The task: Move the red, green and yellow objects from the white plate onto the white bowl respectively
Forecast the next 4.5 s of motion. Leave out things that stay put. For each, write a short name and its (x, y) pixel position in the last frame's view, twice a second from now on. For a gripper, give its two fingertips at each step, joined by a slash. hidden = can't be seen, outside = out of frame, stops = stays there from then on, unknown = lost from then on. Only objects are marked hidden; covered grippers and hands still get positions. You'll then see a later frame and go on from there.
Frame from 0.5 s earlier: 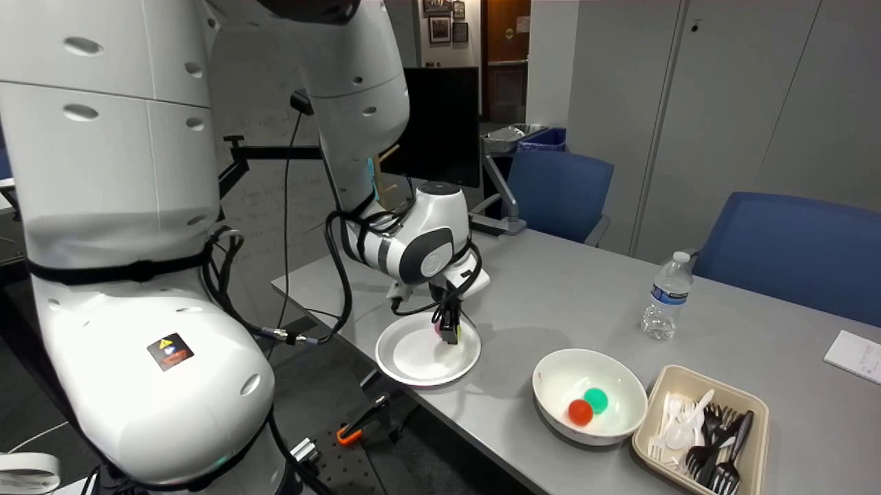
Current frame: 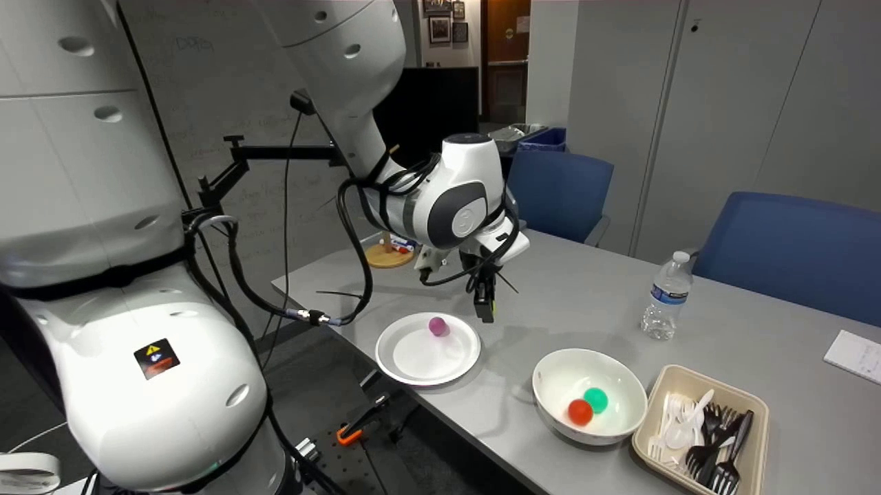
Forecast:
yellow ball: (487, 311) (501, 311) (516, 312) (562, 343) (561, 372) (567, 390) (578, 392) (569, 399) (565, 401) (572, 400)
gripper: (488, 321)/(489, 307) (493, 316)/(495, 302) (509, 321)/(512, 307) (562, 357)/(566, 340) (561, 388)/(567, 371) (548, 401)/(563, 367) (543, 402)/(560, 364) (539, 397)/(552, 358) (539, 396)/(551, 357) (548, 396)/(559, 356)

